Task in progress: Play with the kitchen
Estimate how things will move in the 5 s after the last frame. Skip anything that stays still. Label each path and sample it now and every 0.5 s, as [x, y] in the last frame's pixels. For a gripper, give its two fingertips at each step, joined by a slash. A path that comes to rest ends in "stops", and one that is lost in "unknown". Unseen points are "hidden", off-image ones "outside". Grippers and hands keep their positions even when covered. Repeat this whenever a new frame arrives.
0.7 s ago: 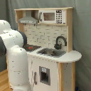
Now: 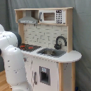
gripper: outside outside outside outside outside outside outside outside outside outside/[0, 83] outside/[2, 84]

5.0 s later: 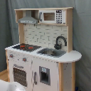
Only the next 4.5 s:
gripper: outside/[2, 84] outside/[3, 85] [1, 85]/[5, 85] [2, 84]/[6, 84] [3, 82]/[6, 82] [3, 80]/[7, 81] [2, 77]/[6, 78] [0, 75]/[5, 76] outside/[4, 74] outside/[1, 74]

